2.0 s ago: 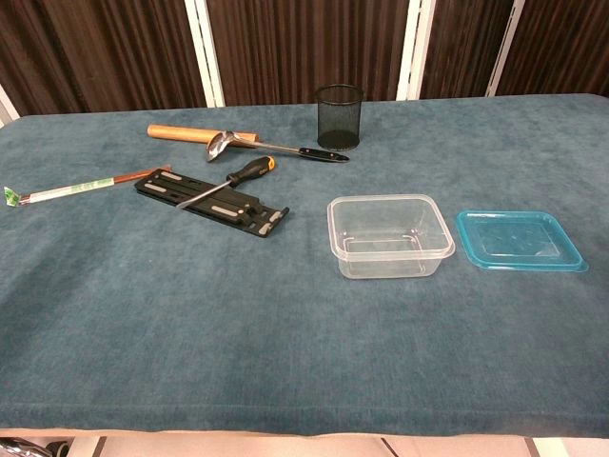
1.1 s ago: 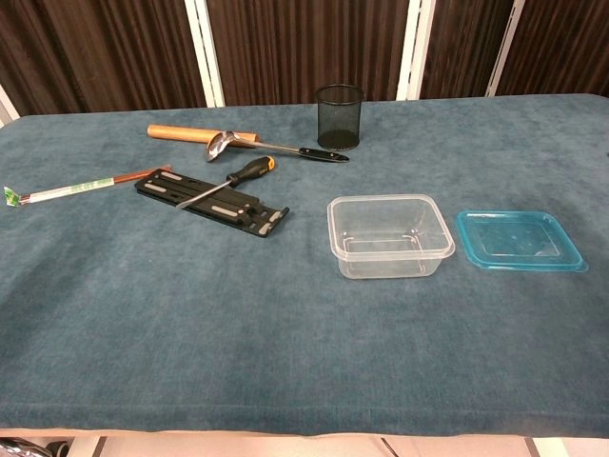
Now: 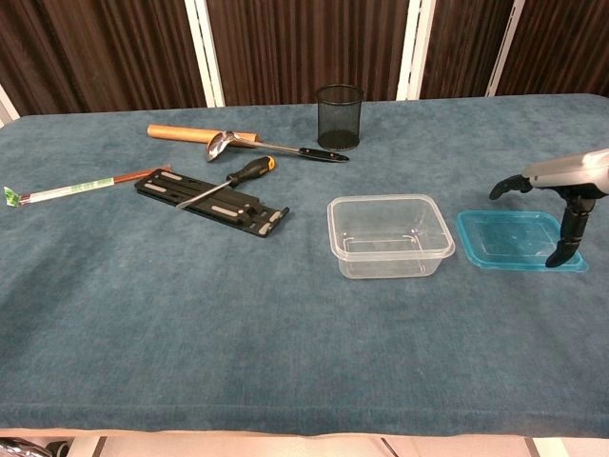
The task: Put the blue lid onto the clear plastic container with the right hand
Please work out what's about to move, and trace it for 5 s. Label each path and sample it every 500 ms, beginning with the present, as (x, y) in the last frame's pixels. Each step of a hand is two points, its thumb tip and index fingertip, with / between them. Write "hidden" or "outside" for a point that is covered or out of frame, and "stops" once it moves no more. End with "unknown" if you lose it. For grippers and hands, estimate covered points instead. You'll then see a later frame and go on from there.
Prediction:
blue plastic lid: (520, 240) (520, 240) (520, 242) (520, 242) (519, 239) (513, 226) (513, 177) (472, 173) (429, 199) (403, 212) (397, 212)
right robot hand: (548, 265)/(492, 197) (535, 270)/(483, 205) (534, 272)/(486, 209) (533, 273)/(486, 210) (532, 269)/(486, 207) (529, 256)/(481, 192) (531, 211)/(481, 139) (491, 208)/(442, 134) (446, 233)/(402, 161) (420, 245)/(378, 174) (411, 246)/(370, 175)

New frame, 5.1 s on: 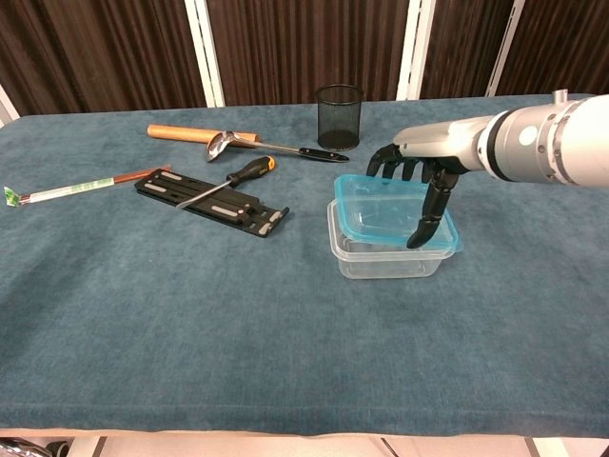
blue plastic lid: (396, 212) (392, 218) (391, 222) (388, 225) (390, 228) (390, 229) (391, 229) (390, 228) (392, 227) (391, 223) (388, 221)
right robot hand: (410, 246)/(369, 175) (407, 252)/(366, 181) (405, 257)/(364, 186) (402, 261)/(362, 190) (403, 264)/(362, 194) (404, 266)/(362, 195) (404, 266)/(362, 195) (405, 265)/(362, 194) (408, 264)/(363, 192) (412, 261)/(365, 185) (414, 253)/(364, 175)

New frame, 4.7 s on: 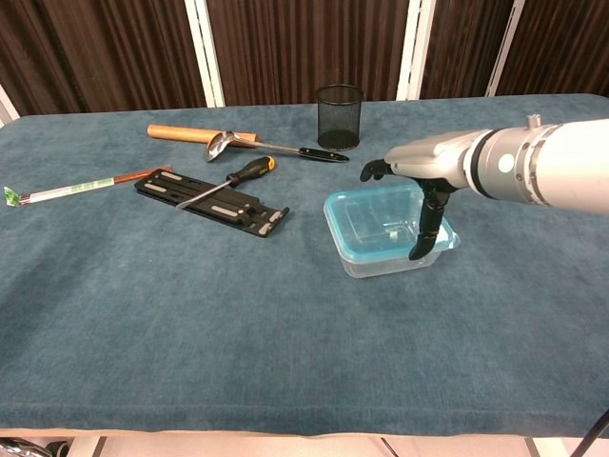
right robot hand: (412, 257)/(364, 179) (415, 250)/(364, 171) (391, 236)/(353, 184) (380, 240)/(344, 191) (372, 243)/(340, 197) (371, 242)/(341, 200) (372, 241)/(343, 201) (370, 242)/(344, 205) (371, 243)/(346, 208) stops

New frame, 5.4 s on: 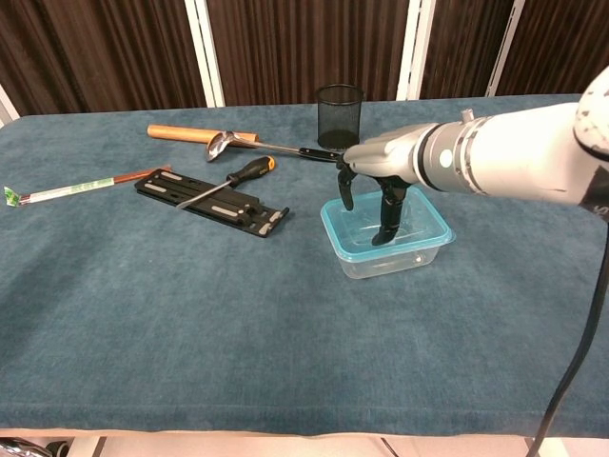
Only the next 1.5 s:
right robot hand: (374, 243)/(349, 208) (428, 184)/(387, 112) (488, 150)/(428, 38) outside

